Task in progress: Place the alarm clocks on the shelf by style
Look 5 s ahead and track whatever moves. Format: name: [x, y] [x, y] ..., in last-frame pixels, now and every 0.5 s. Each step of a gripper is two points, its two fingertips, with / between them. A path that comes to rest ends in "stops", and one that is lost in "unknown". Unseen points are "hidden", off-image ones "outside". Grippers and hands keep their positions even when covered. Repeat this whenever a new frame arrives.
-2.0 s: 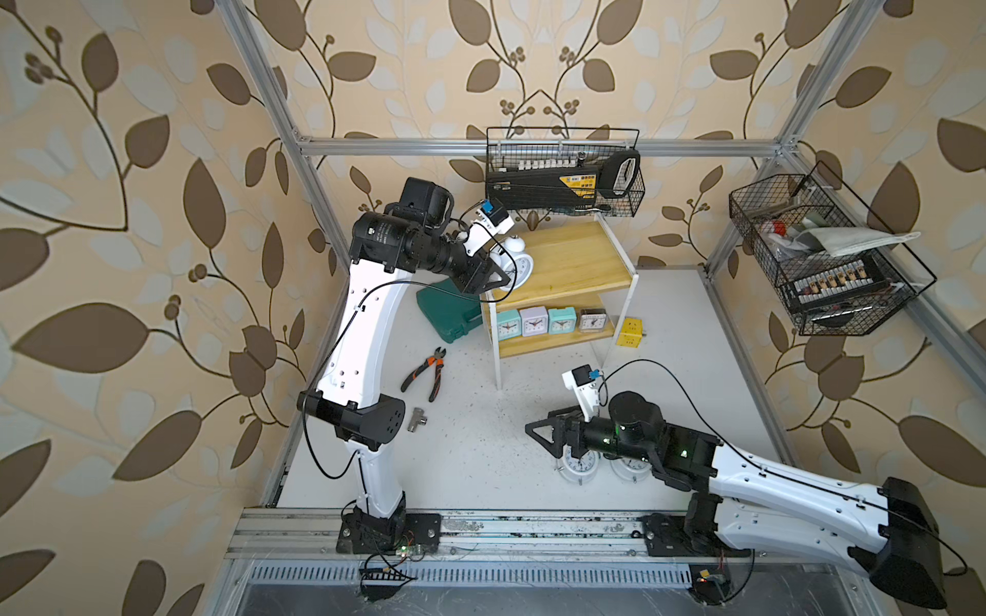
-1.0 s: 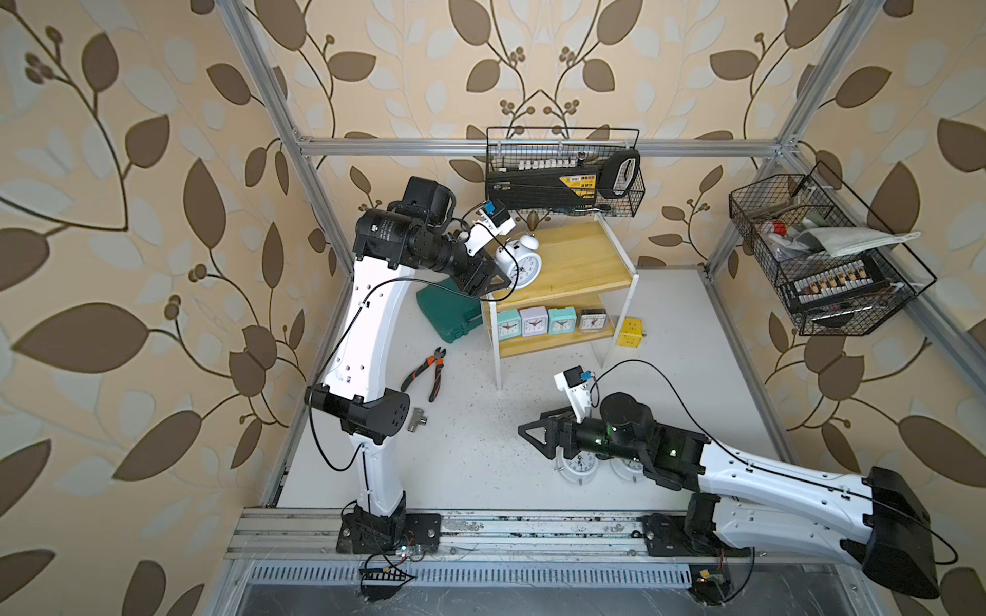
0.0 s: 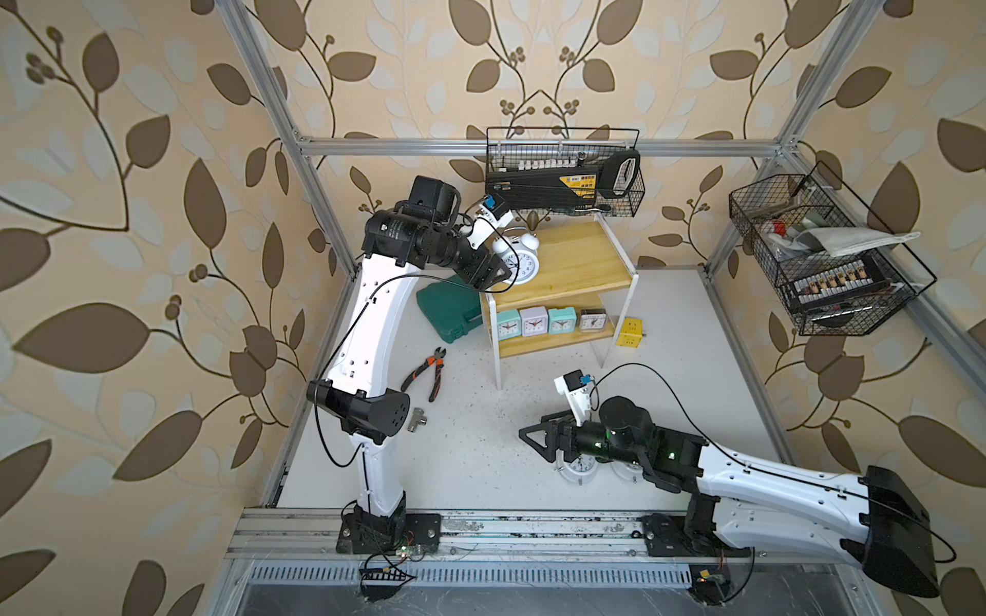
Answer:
white twin-bell alarm clock: [578, 459] [578, 459] [578, 459] [578, 459] [578, 459] [578, 459] [578, 459] [578, 459] [585, 440] [593, 392] [587, 345]
robot's left gripper: [487, 254]/[508, 274] [479, 252]/[503, 275] [470, 302]/[495, 323] [481, 337]/[502, 354] [484, 348]/[504, 364] [482, 349]/[502, 367] stops
robot's right gripper: [521, 433]/[541, 423] [532, 430]/[560, 419] [562, 460]/[599, 448] [565, 453]/[607, 463] [567, 448]/[606, 468] [570, 443]/[608, 468] [565, 439]/[602, 464] [565, 447]/[598, 467] [570, 435]/[602, 451] [576, 390]/[607, 386] [560, 358]/[593, 337]

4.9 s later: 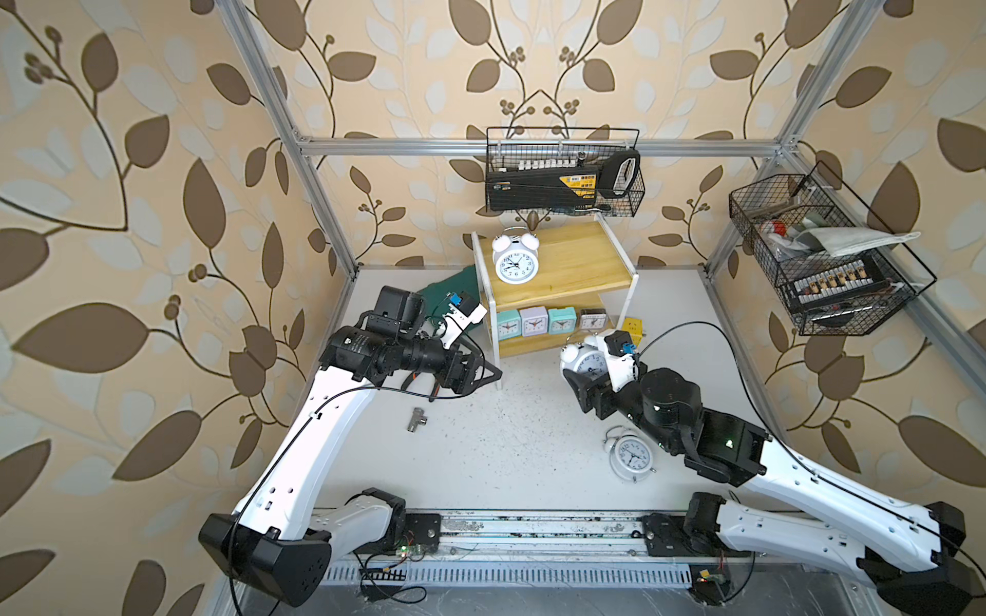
white twin-bell alarm clock: [587, 360] [585, 303] [589, 254] [579, 253] [570, 251] [567, 252] [562, 253] [564, 254] [570, 270] stops
robot's right gripper: [566, 371]/[599, 352] [562, 309]/[597, 290] [568, 256]/[601, 246] [558, 247]/[591, 239] [544, 252]/[580, 243] [546, 252]/[582, 244] [539, 254]/[576, 244] [539, 252]/[584, 240] [552, 261]/[597, 247] [543, 266]/[575, 255] [540, 276]/[581, 257]

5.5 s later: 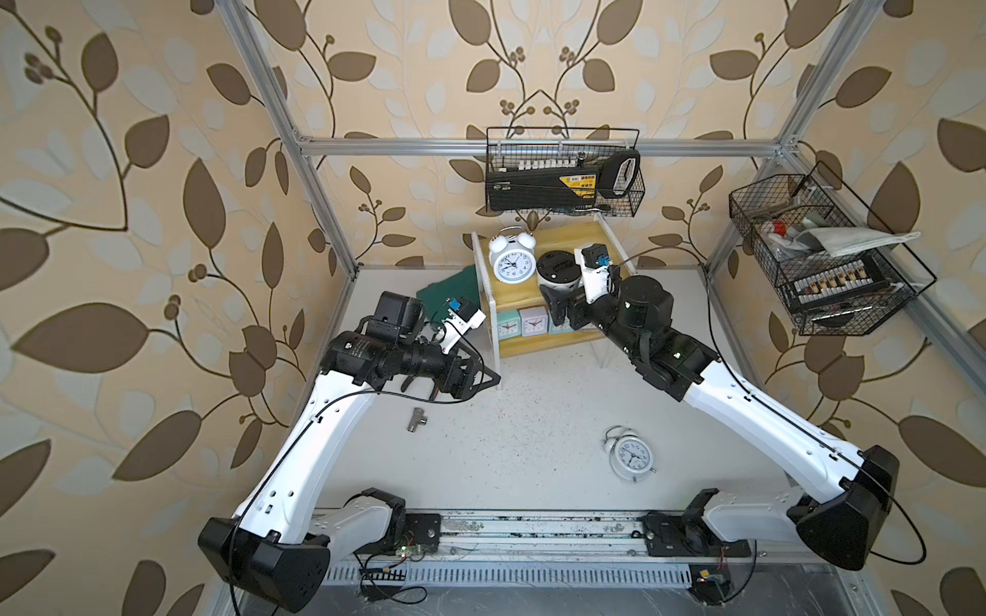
white twin-bell alarm clock: [559, 271] [560, 272] [572, 273] [596, 306] [571, 355] [538, 388] [523, 392] [520, 387] [519, 383] [519, 378] [519, 373]
robot's left gripper: [478, 359]/[498, 379] [478, 359]/[498, 379] [478, 359]/[498, 379] [475, 355]/[494, 381] [487, 362]/[499, 401] [499, 374]/[508, 415] [504, 381]/[512, 415] [505, 386]/[510, 410] [505, 379]/[514, 396] [502, 374]/[513, 390] [502, 371]/[513, 387]
robot's right gripper: [542, 287]/[583, 267] [544, 287]/[578, 270] [557, 288]/[590, 272] [588, 313]/[620, 305] [562, 369]/[585, 367] [530, 392]/[549, 400] [515, 393]/[533, 403] [514, 389]/[532, 401] [526, 383]/[546, 395] [518, 370]/[534, 392] [518, 360]/[530, 385]

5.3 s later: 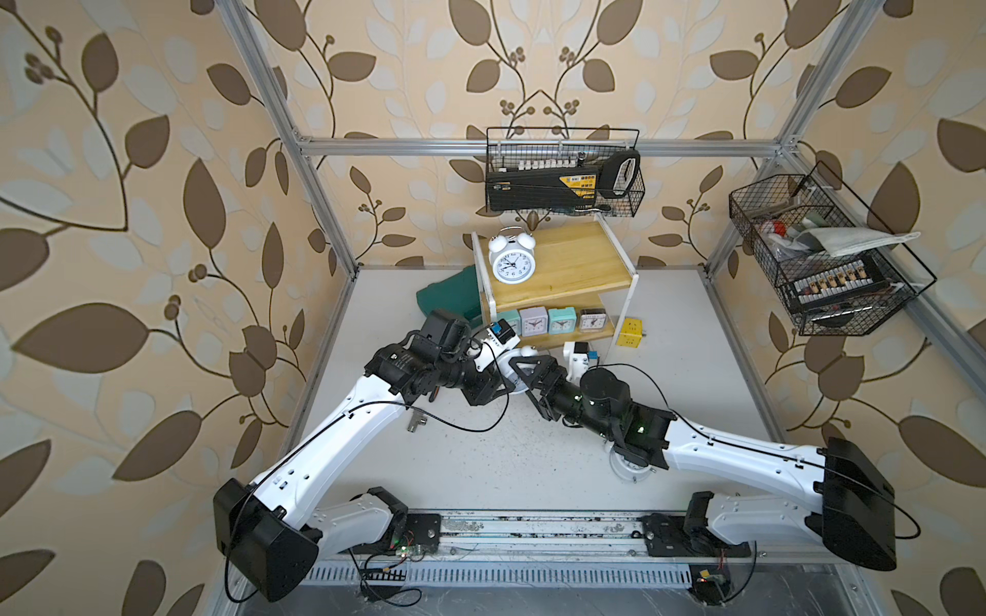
white twin-bell alarm clock: [519, 370] [523, 369] [544, 357] [563, 316] [566, 280] [566, 256] [561, 252] stops
robot's right gripper: [512, 362]/[523, 385] [511, 362]/[522, 382] [532, 353]/[556, 363] [546, 323]/[581, 318] [558, 278]/[596, 275] [552, 261]/[589, 261] [545, 255]/[581, 255] [541, 254]/[577, 255] [536, 254]/[577, 255] [550, 262]/[593, 261] [572, 332]/[613, 327]

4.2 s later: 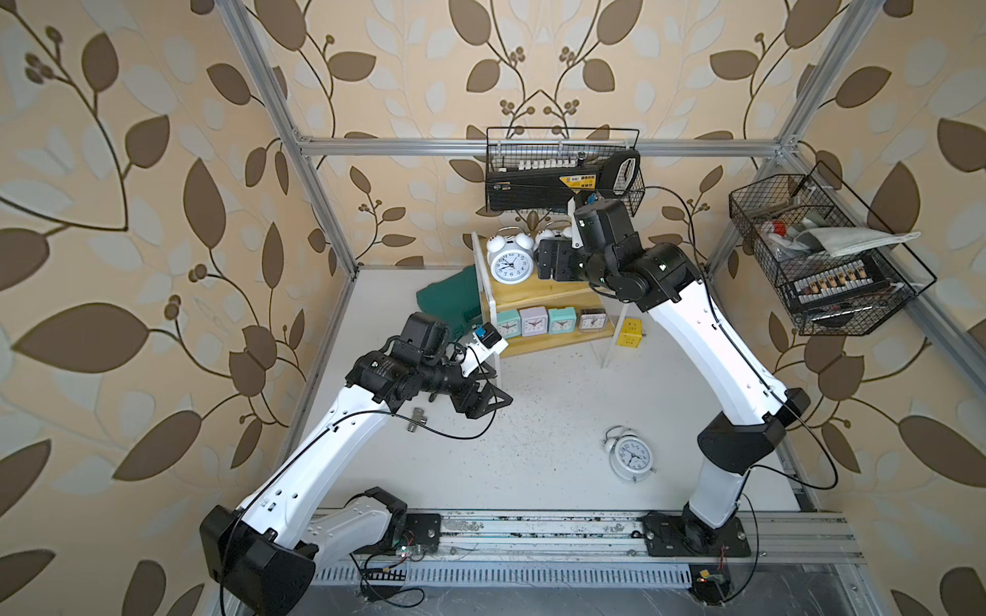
white twin-bell alarm clock: [630, 454] [630, 454] [630, 454] [630, 454] [630, 454] [626, 454] [622, 454] [619, 454] [619, 445] [621, 381] [621, 333]
robot's right gripper: [537, 255]/[579, 256] [559, 287]/[601, 284] [577, 360]/[617, 357] [596, 418]/[639, 419] [609, 448]/[652, 448] [605, 462]/[647, 460] [603, 467]/[642, 462] [599, 460]/[636, 453] [602, 451]/[636, 445] [603, 387]/[636, 383] [608, 324]/[643, 317]

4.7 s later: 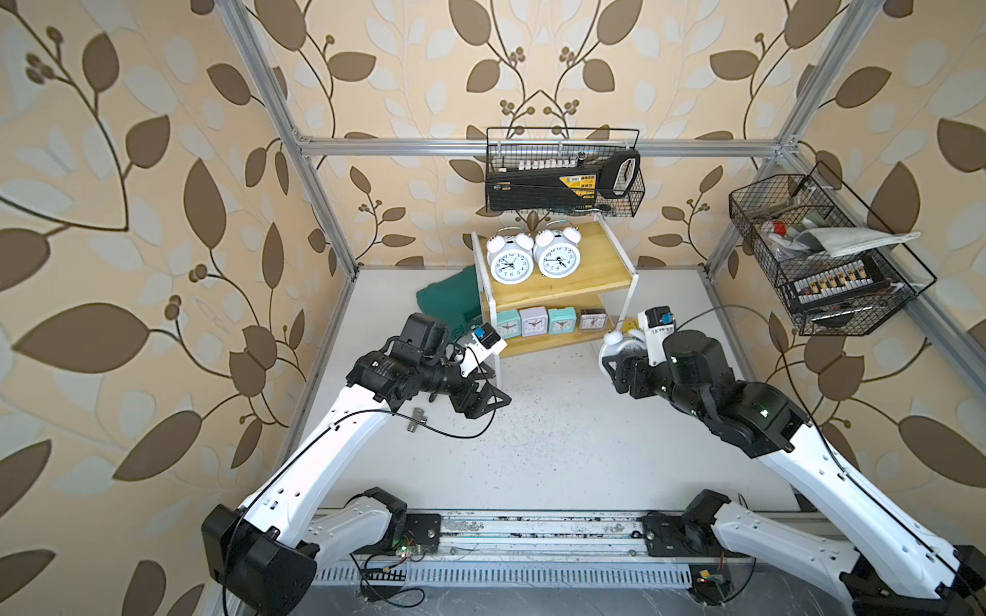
white twin-bell alarm clock: [622, 356] [620, 318] [618, 280] [616, 242] [610, 237] [604, 240] stops
robot's left gripper: [493, 374]/[509, 400] [493, 374]/[508, 399] [493, 374]/[508, 399] [493, 374]/[508, 399] [493, 374]/[508, 400] [493, 374]/[508, 400] [493, 374]/[508, 399] [493, 374]/[508, 399] [493, 374]/[508, 399] [478, 364]/[498, 387] [434, 357]/[461, 368]
robot's right gripper: [606, 360]/[640, 354] [602, 304]/[639, 296] [601, 250]/[640, 247] [598, 245]/[635, 244] [588, 240]/[624, 237] [585, 242]/[620, 239] [583, 248]/[618, 242] [581, 249]/[618, 241] [584, 250]/[630, 241] [635, 265]/[684, 266] [658, 329]/[701, 338]

